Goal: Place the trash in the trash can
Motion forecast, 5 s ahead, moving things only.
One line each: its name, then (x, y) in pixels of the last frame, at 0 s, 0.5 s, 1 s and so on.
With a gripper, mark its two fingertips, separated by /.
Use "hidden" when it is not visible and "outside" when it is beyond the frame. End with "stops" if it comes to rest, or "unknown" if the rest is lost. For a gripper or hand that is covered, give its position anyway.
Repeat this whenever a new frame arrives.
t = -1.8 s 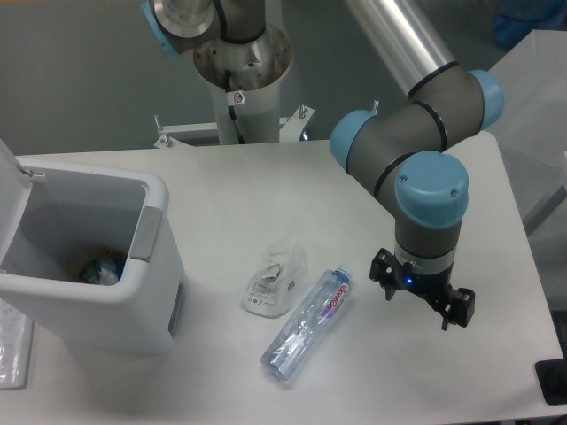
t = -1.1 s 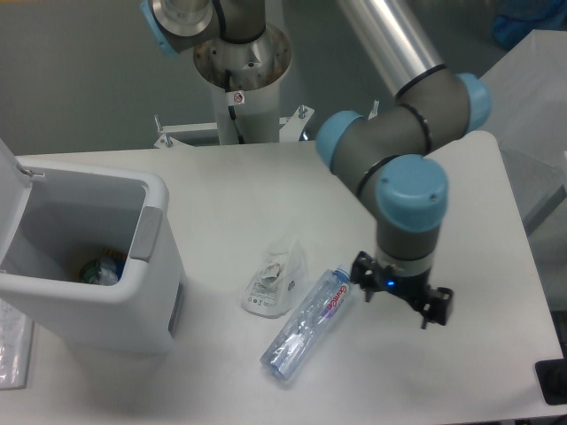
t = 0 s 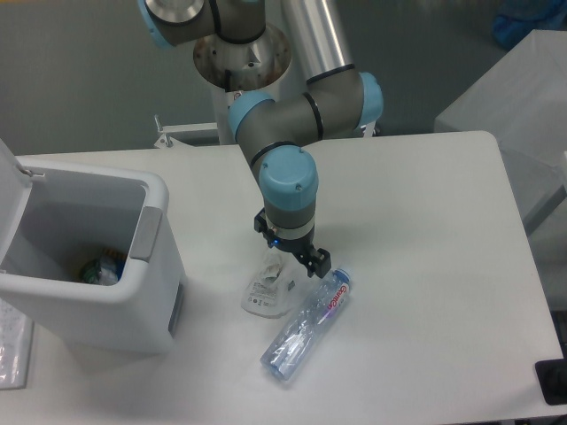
crumpled white plastic wrapper: (275, 280) (275, 280) (269, 281) (265, 282) (265, 288) (223, 266) (126, 230) (89, 244) (102, 265) stops
gripper: (311, 272)/(275, 245) (302, 268)/(267, 244) (284, 261)/(284, 261) (285, 262)/(285, 262) (294, 263)/(294, 263) (257, 256)/(257, 256) (154, 207)/(154, 207) (112, 215)/(64, 179) (138, 226)/(80, 186) (285, 300)/(224, 272) (344, 342)/(287, 326)

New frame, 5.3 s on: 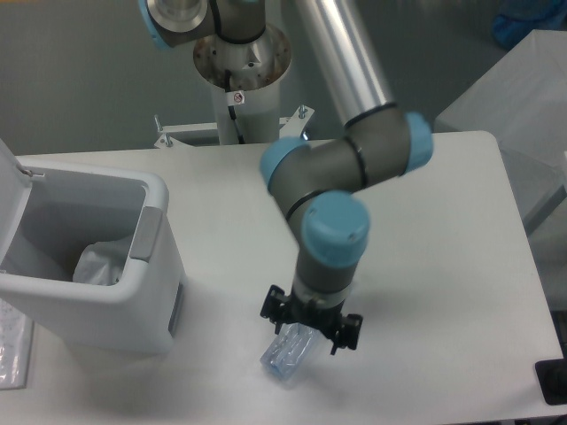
clear plastic water bottle: (307, 325) (307, 325) (307, 325) (304, 320) (305, 321) (308, 328) (283, 310) (183, 245) (68, 209) (51, 214) (74, 234)
gripper: (335, 349)/(284, 331) (320, 366)/(274, 343) (304, 375)/(262, 351) (292, 369)/(264, 353) (298, 369)/(270, 353) (314, 367)/(281, 352) (287, 353)/(247, 330) (175, 276)/(137, 235) (31, 224)/(2, 174) (9, 226)/outside (43, 250)/(22, 198)

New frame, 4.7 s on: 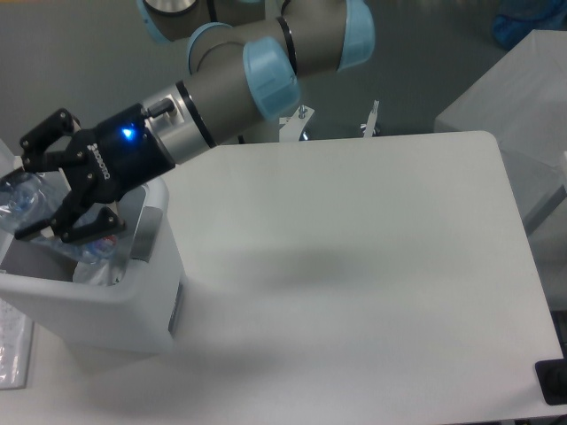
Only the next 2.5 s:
clear plastic water bottle: (51, 219) (92, 247) (110, 250) (117, 247) stops
gripper: (15, 233)/outside (65, 262)/(40, 200) (152, 278)/(114, 218) (305, 285)/(249, 233) (424, 316)/(361, 284) (464, 332)/(402, 314)

